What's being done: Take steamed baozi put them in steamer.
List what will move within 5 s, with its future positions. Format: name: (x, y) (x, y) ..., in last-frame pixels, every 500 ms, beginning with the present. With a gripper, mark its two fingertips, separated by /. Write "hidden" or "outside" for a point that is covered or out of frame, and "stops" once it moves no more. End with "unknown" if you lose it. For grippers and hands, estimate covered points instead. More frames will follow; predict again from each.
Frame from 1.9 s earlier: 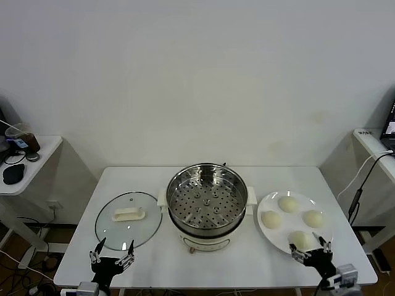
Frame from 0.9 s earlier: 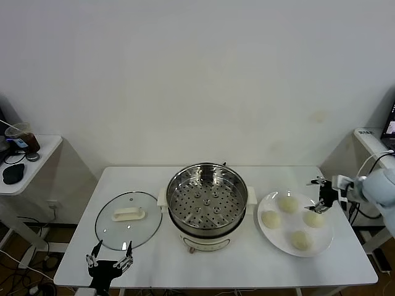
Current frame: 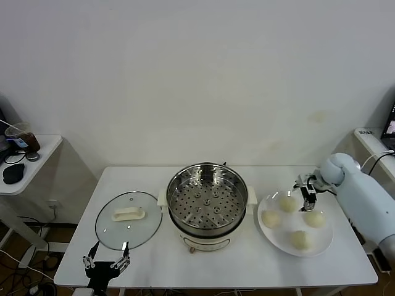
white baozi: (288, 204) (288, 204) (288, 204) (288, 203) (265, 189) (237, 173) (208, 156) (203, 167) (204, 176) (204, 183) (204, 184)
robot's right gripper: (292, 184)/(299, 204) (288, 187)/(294, 206) (285, 187)/(291, 207) (288, 189)/(291, 202) (281, 172)/(283, 184) (233, 135)/(240, 147) (193, 146)/(207, 153) (195, 166)/(209, 168) (196, 175)/(209, 177) (191, 175)/(213, 179) (195, 156)/(216, 168)

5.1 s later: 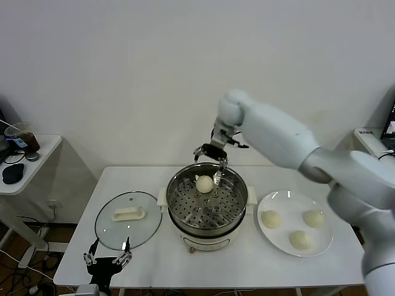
white baozi: (271, 219) (271, 219) (271, 219) (271, 219) (271, 219) (271, 219) (270, 218) (270, 208) (256, 193) (218, 188) (190, 194)
robot's left gripper: (96, 226)/(126, 225) (94, 223)/(124, 222) (92, 226)/(121, 225) (90, 229)/(119, 228) (89, 229)/(118, 228) (90, 229)/(119, 229) (92, 229)/(120, 229) (94, 226)/(122, 226) (98, 221)/(126, 221) (98, 220)/(126, 219) (101, 219)/(129, 218)
robot's right gripper: (200, 149)/(219, 163) (252, 145)/(261, 167) (280, 182)/(285, 204) (275, 198)/(280, 220) (272, 203)/(276, 224) (270, 204)/(273, 224) (271, 207)/(272, 220) (277, 197)/(278, 208) (252, 173)/(254, 184) (211, 177)/(214, 188) (188, 187)/(190, 198)

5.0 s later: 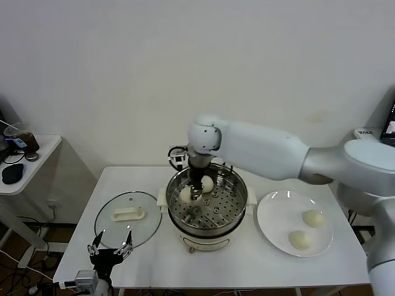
white baozi: (188, 195) (181, 199) (180, 202) stops
white baozi: (301, 240) (301, 240) (301, 240) (301, 240) (301, 240) (301, 240) (301, 240) (301, 240) (301, 239) (297, 229) (283, 200)
robot's left gripper: (101, 219)/(129, 218) (103, 219)/(131, 218) (103, 219)/(130, 218) (99, 221)/(127, 220) (95, 224)/(123, 223) (93, 229)/(121, 228) (92, 231)/(120, 229) (93, 231)/(121, 230) (94, 231)/(122, 230) (95, 230)/(123, 229) (92, 224)/(120, 223)
robot's right gripper: (187, 188)/(189, 199) (180, 189)/(182, 202) (182, 182)/(186, 203) (224, 159)/(229, 181) (281, 184)/(289, 208) (303, 211)/(313, 235) (300, 218)/(310, 242) (299, 224)/(309, 247) (298, 227)/(306, 245) (301, 223)/(304, 234) (273, 181)/(278, 191)

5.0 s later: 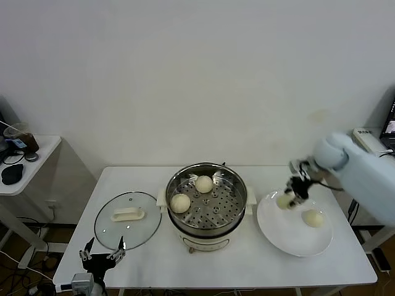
white baozi: (286, 201) (242, 188) (210, 190) (203, 211) (203, 218) stops
robot's left gripper: (92, 225)/(120, 224) (91, 222)/(120, 221) (95, 220)/(124, 219) (97, 220)/(125, 219) (97, 220)/(126, 219) (100, 219)/(128, 218) (98, 220)/(126, 219) (94, 225)/(122, 224) (93, 228)/(121, 226) stops
robot's right gripper: (277, 184)/(281, 194) (222, 163)/(232, 171) (200, 188)/(212, 190) (196, 211)/(209, 210) (193, 217)/(213, 216) (196, 188)/(222, 196) (262, 163)/(274, 185) (314, 192)/(322, 215) (321, 197)/(328, 219) (316, 202)/(323, 224) (314, 202)/(320, 223)

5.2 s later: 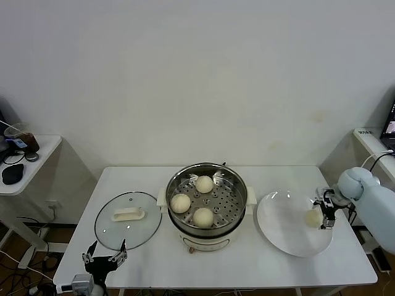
white baozi: (314, 218) (314, 218) (303, 200) (277, 181) (237, 174) (221, 185) (220, 193) (221, 197) stops
robot's left gripper: (95, 228)/(122, 227) (95, 228)/(123, 227) (95, 227)/(123, 225) (96, 221)/(124, 221) (97, 217)/(125, 217) (97, 218)/(125, 217) (98, 218)/(126, 217) (97, 218)/(125, 217) (94, 215)/(123, 213) (91, 210)/(120, 208) (82, 200)/(111, 200)
robot's right gripper: (314, 202)/(320, 223) (314, 205)/(318, 219) (313, 198)/(316, 209) (273, 163)/(275, 174) (232, 164)/(234, 175) (223, 177)/(226, 188) (220, 185)/(223, 196) (221, 180)/(227, 200) (223, 144)/(223, 166) (264, 78)/(246, 95) (319, 121)/(296, 121)

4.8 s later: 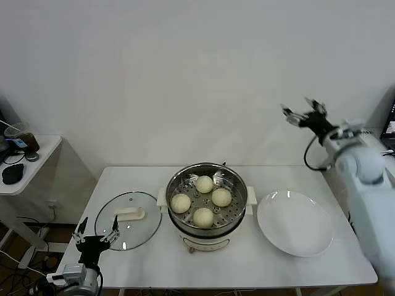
glass lid with cream handle: (128, 221) (128, 221) (128, 221) (128, 221) (128, 221) (128, 221) (128, 221) (128, 221) (124, 221) (117, 216) (110, 204)
robot's left gripper: (86, 205)/(115, 203) (87, 188)/(113, 197) (105, 181)/(113, 196) (113, 189)/(117, 204) (122, 190)/(126, 206) (121, 186)/(125, 202) (118, 181)/(122, 197) (119, 178)/(125, 192) (117, 184)/(119, 190) (108, 183)/(109, 185) (97, 168)/(98, 170)
robot's right gripper: (306, 90)/(282, 96) (325, 160)/(303, 155) (331, 189)/(308, 183) (335, 197)/(311, 191) (337, 201)/(314, 195) (341, 205)/(317, 198) stops

